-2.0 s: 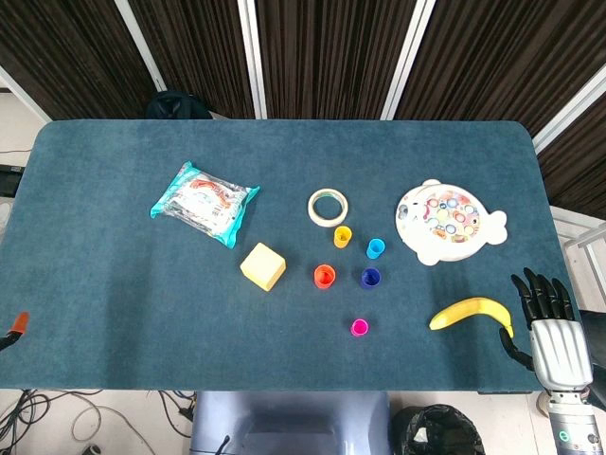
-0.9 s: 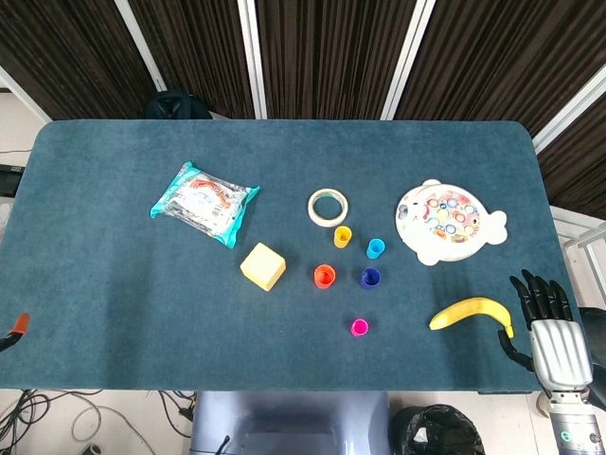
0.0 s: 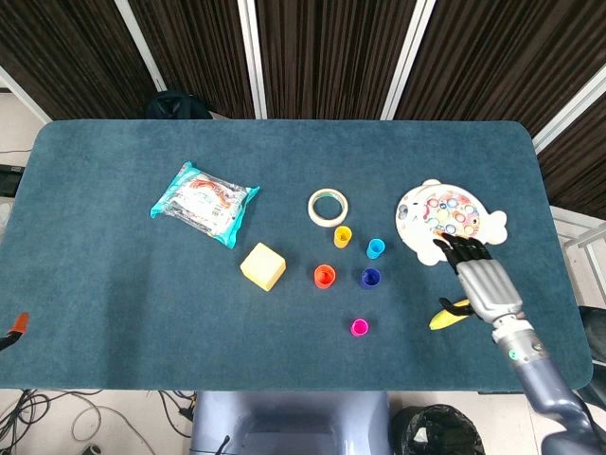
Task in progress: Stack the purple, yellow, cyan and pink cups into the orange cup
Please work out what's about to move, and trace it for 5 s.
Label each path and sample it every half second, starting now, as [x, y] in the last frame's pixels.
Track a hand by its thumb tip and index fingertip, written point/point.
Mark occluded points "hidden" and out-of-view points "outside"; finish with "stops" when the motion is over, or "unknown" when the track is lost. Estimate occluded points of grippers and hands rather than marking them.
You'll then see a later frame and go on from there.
purple cup: [370, 278] [370, 278] [370, 278] [370, 278] [370, 278] [370, 277] [371, 275] [365, 273] [341, 268] [329, 269] [330, 271]
right robot hand: [441, 300]/[434, 241] [392, 296]/[383, 250] [377, 291]/[369, 254] [372, 289]/[366, 256] [373, 290]/[367, 262] [371, 288]/[367, 264] [370, 285]/[367, 264] [365, 283]/[362, 262] [342, 279]/[338, 257] [331, 278]/[326, 257] [333, 281]/[327, 259]

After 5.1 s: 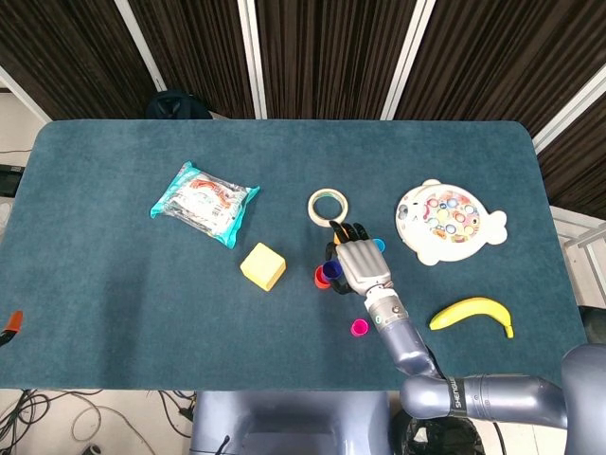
yellow cup: [342, 237] [342, 237] [342, 237] [342, 237] [342, 237] [342, 237] [342, 237] [341, 236] [339, 236] [338, 244] [337, 257]
right robot hand: [333, 282]/[328, 260] [331, 283]/[327, 263] [330, 279]/[321, 243] [337, 259]/[330, 218] [339, 245]/[335, 211] [343, 245]/[340, 214] [342, 246]/[341, 222] [341, 245]/[340, 225] [340, 245]/[338, 225] [339, 254]/[337, 233] [338, 268]/[335, 246]

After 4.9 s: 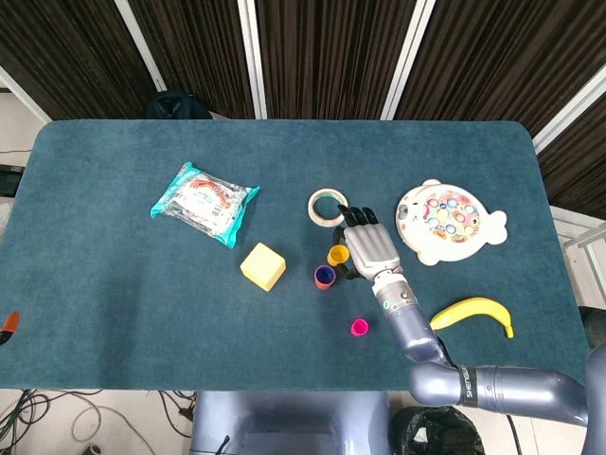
yellow cup: [338, 255] [333, 267] [329, 269] [329, 271] [326, 274] stops
right robot hand: [339, 265]/[336, 244] [336, 277]/[331, 256] [330, 279]/[326, 258] [333, 281]/[327, 260] [335, 283]/[323, 246] [351, 262]/[343, 225] [369, 255]/[366, 225] [373, 258]/[371, 232] [375, 258]/[373, 236] [374, 257]/[373, 237] [370, 254]/[368, 234]

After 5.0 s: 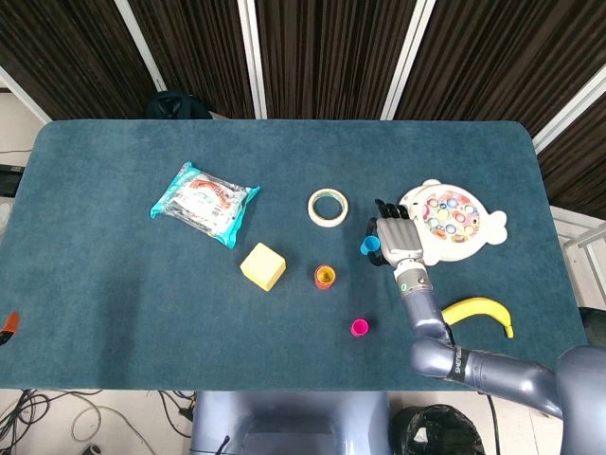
cyan cup: [370, 246] [347, 259] [337, 271] [334, 271] [332, 271] [330, 272] [326, 274] stops
right robot hand: [370, 254]/[368, 234] [349, 269]/[345, 246] [339, 281]/[333, 261] [336, 281]/[331, 261] [335, 282]/[329, 261] [334, 283]/[327, 258] [332, 286]/[323, 252] [348, 301]/[336, 262] [364, 338]/[349, 299] [368, 341]/[356, 306] [368, 341]/[361, 316]

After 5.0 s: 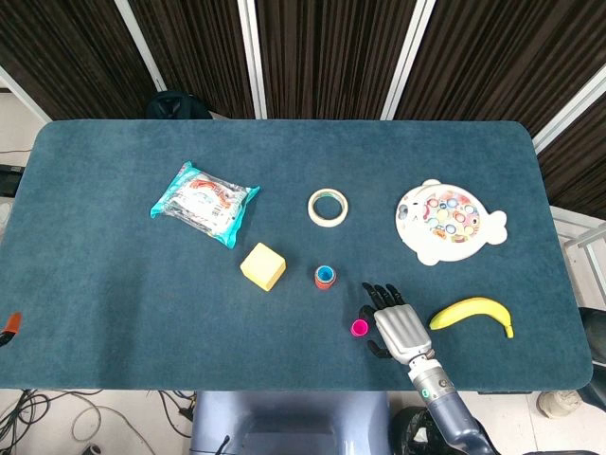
pink cup: [359, 328] [359, 330] [359, 329] [358, 328] [354, 314] [344, 286] [330, 268] [327, 267] [329, 268] [330, 270] [329, 273]
right robot hand: [368, 341]/[361, 316] [364, 341]/[357, 319] [361, 339]/[355, 319] [359, 338]/[353, 318] [355, 324]/[351, 304] [346, 296]/[341, 276] [332, 277]/[327, 257] [328, 276]/[324, 256] [330, 277]/[325, 258] [331, 279]/[327, 260] [338, 278]/[333, 251]

